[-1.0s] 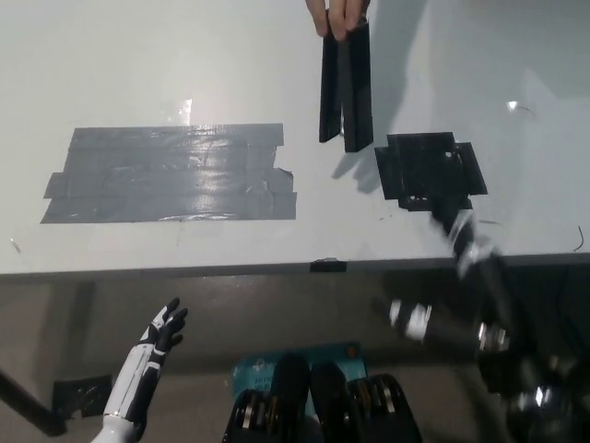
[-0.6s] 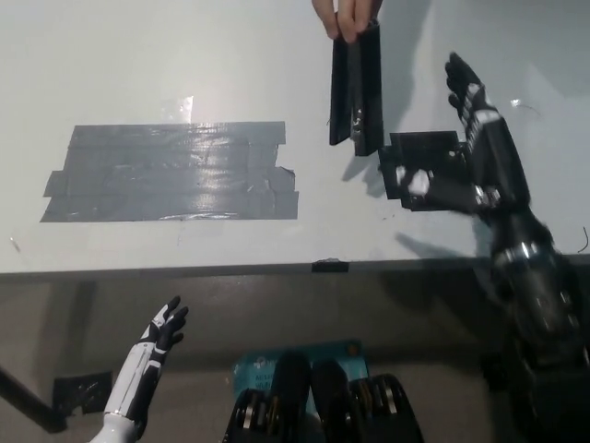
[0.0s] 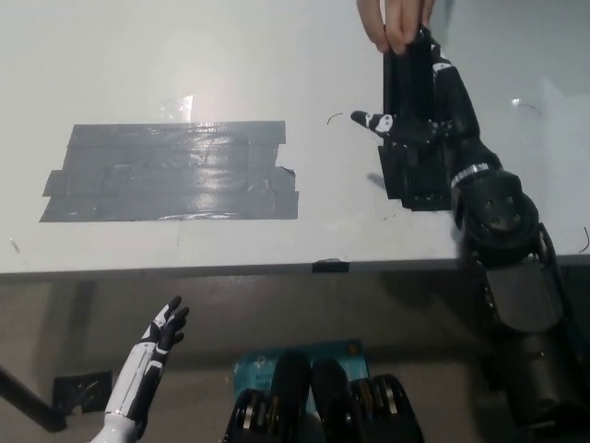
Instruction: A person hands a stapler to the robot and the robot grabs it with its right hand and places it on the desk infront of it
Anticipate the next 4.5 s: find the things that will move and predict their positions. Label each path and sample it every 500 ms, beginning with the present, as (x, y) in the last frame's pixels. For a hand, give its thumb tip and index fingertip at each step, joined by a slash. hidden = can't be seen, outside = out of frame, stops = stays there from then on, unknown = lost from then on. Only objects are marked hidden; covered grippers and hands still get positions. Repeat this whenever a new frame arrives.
black stapler: (408, 96) (406, 100) (419, 115) (377, 125) (327, 185) (327, 191) (319, 203) (315, 208) stops
left robot hand: (159, 323)/(179, 296) (159, 322)/(180, 295) (159, 323)/(179, 296) (161, 325)/(181, 298) (165, 325)/(184, 299) (167, 323)/(186, 296) (167, 325)/(187, 299) (166, 326)/(186, 301) (166, 318)/(186, 293) (167, 307)/(187, 281)
right robot hand: (352, 115)/(424, 29) (354, 102)/(418, 42) (386, 102)/(421, 64) (339, 120)/(362, 72) (298, 195)/(298, 144) (302, 203)/(299, 147) (306, 229)/(303, 151) (314, 187)/(334, 91) (362, 112)/(438, 0) (419, 122)/(527, 0)
human hand: (425, 27)/(408, 42) (422, 36)/(402, 45) (431, 54)/(403, 65) outside outside outside outside outside outside outside

